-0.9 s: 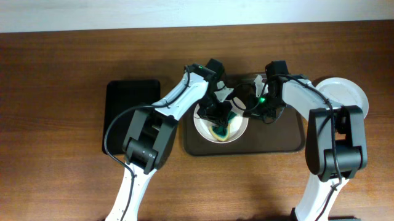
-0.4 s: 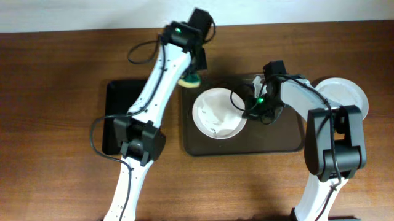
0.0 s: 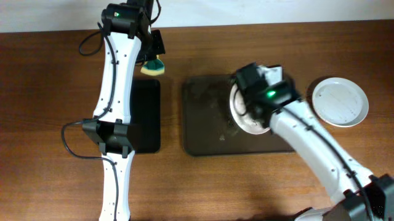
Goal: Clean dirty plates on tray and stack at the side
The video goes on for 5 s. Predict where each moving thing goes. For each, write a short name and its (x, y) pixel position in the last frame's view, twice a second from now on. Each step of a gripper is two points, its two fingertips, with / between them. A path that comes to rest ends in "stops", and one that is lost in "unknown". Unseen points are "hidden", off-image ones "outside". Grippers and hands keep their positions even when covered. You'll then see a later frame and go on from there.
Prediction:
green and yellow sponge: (153, 67) (154, 68) (154, 68) (146, 114) (143, 119) stops
white plate: (254, 109) (261, 87) (338, 101) stops
robot's left gripper: (153, 56)/(153, 56) (154, 57)/(154, 57) (153, 58)/(153, 58) (139, 101)/(139, 101) (119, 97)/(149, 88) (113, 89)/(144, 78) (112, 88)/(144, 78) (102, 80)/(136, 71) (100, 140)/(134, 141) stops
robot's right gripper: (280, 102)/(281, 102) (286, 96)/(286, 96) (367, 122)/(370, 126) (321, 84)/(344, 98) (312, 84)/(337, 97) (320, 99)/(361, 105) (263, 141)/(294, 129) stops

